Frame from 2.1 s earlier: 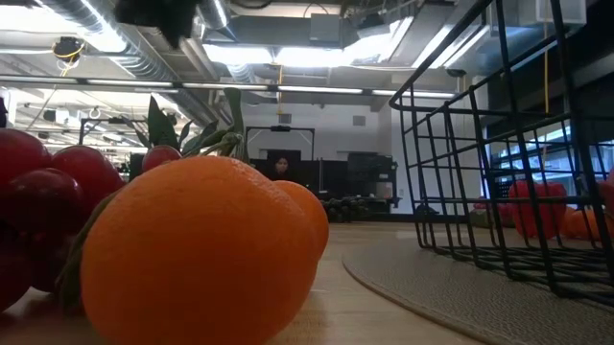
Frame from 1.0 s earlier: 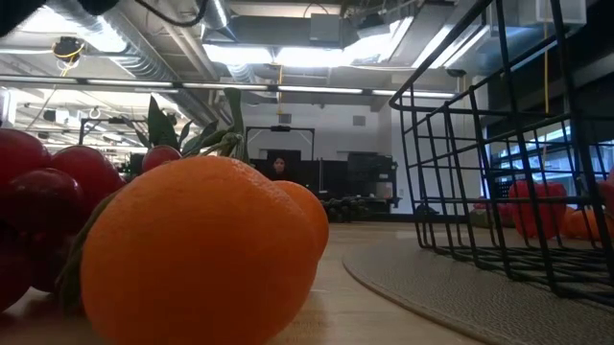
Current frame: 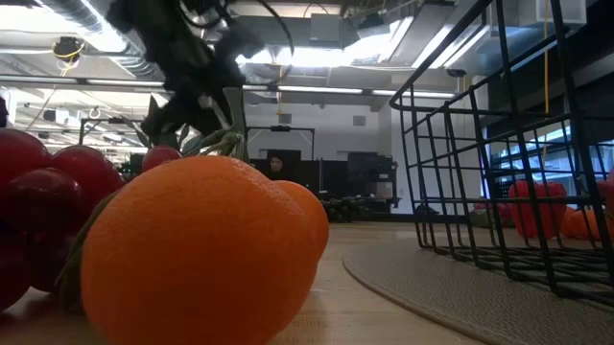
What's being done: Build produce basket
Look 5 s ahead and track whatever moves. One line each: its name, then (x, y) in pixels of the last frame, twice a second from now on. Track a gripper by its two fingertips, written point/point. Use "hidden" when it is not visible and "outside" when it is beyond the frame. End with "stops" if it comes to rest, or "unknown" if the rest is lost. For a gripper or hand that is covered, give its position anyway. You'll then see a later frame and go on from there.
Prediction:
robot's left gripper: (236, 151)/(248, 140) (249, 186)/(262, 175) (250, 183)/(263, 172) (283, 155)/(293, 142) (276, 206)/(288, 195) (253, 223)/(263, 215) (218, 235)/(228, 230) (209, 187)/(218, 183) (225, 196)/(236, 191) (227, 204)/(238, 200) (233, 210)/(244, 206)

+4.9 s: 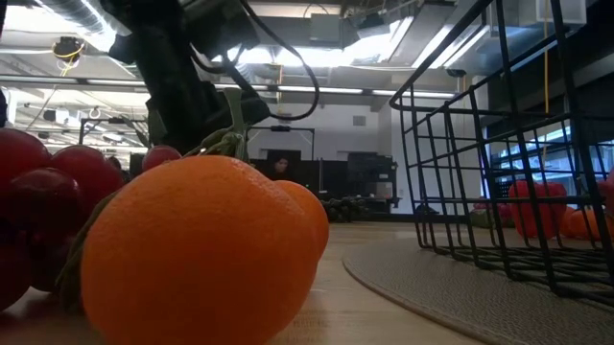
red chili pepper: hidden hidden hidden hidden hidden (297, 128) (311, 91) (332, 33) stops
robot's left gripper: (232, 211)/(243, 207) (232, 212)/(243, 207) (232, 224)/(244, 220) (232, 223)/(242, 220) (236, 221)/(237, 220) (252, 167)/(252, 166) (291, 71)/(291, 71) (299, 35)/(299, 35) stops
robot's right gripper: outside outside outside outside outside outside outside outside/(409, 1) (387, 30)/(385, 31) (380, 44)/(378, 44) (380, 43)/(380, 43)

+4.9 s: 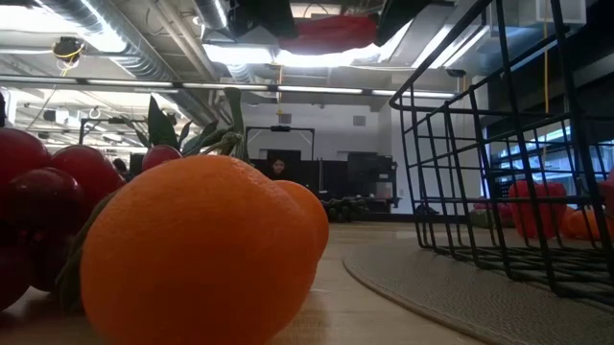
red chili pepper: (328, 34) (327, 34) (343, 59) hidden hidden hidden hidden hidden hidden hidden hidden
robot's left gripper: (298, 37)/(298, 36) (298, 40)/(300, 32) (292, 47)/(294, 39) (274, 32)/(276, 26) (254, 5)/outside (253, 2)/outside outside stops
robot's right gripper: (380, 43)/(380, 44) (379, 43)/(379, 43) (391, 49)/(391, 49) (425, 23)/(425, 23) outside outside outside outside outside outside outside

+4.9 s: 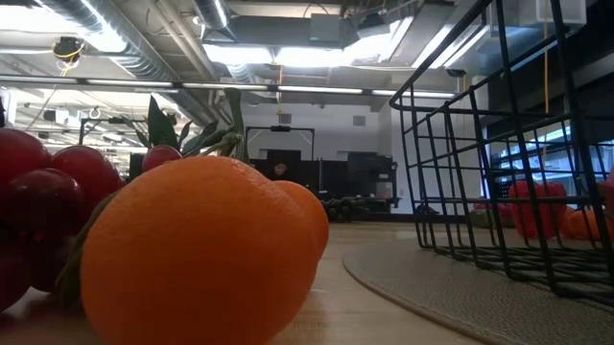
robot's left gripper: outside (252, 5)/outside (217, 46)/(223, 38) (248, 77)/(256, 71) (280, 128)/(283, 126) (271, 165)/(269, 167) (270, 185)/(267, 189) (270, 191)/(267, 195) (273, 189)/(270, 193) (272, 198)/(269, 202) (274, 199)/(271, 203)
robot's right gripper: outside outside outside (493, 6)/(493, 8) (455, 18)/(455, 20) (427, 35)/(427, 36) (419, 48)/(419, 50) (413, 46)/(414, 47) stops

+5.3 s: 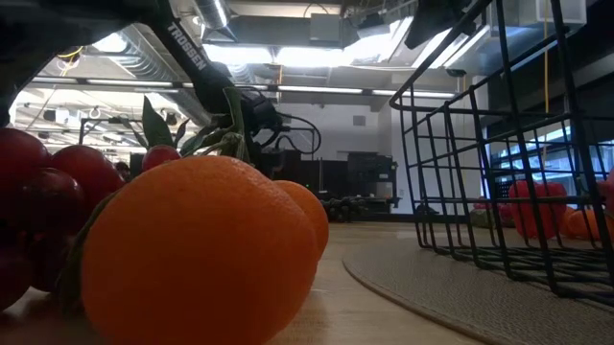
carrot with green leaves: hidden hidden hidden hidden (295, 174) (296, 140) (310, 89) (356, 50) (430, 37) (504, 24) (533, 66)
robot's left gripper: (272, 202)/(269, 206) (272, 205)/(271, 207) (274, 206)/(274, 206) (276, 181)/(276, 181) (280, 148)/(280, 148) (281, 112)/(281, 112) (292, 76)/(292, 76) outside outside outside outside
robot's right gripper: (409, 44)/(410, 45) (409, 44)/(410, 46) (409, 45)/(410, 46) (412, 47)/(413, 48) (413, 47)/(414, 48) (412, 47)/(413, 47) (406, 50)/(407, 53) (421, 14)/(416, 25) outside outside outside

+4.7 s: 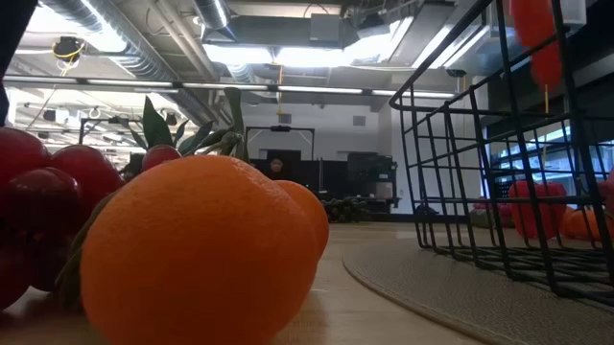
carrot with green leaves: (533, 19) (527, 88) (499, 120) (482, 142) (472, 144) (455, 144) (438, 144) (425, 144) stops
black wire basket: (528, 158) (528, 158) (528, 158) (528, 158) (526, 158) (517, 160) (509, 162) (502, 163) stops
round gray placemat: (508, 283) (508, 283) (508, 283) (508, 283) (508, 283) (500, 283) (491, 283) (485, 283) stops
robot's left gripper: outside (502, 15)/(502, 15) (462, 64)/(462, 64) (429, 91)/(429, 91) (406, 105)/(406, 105) (400, 110)/(403, 106) (393, 84)/(397, 77) (386, 80)/(390, 73) (386, 80)/(390, 73) (376, 77)/(380, 70) (367, 55)/(370, 47)

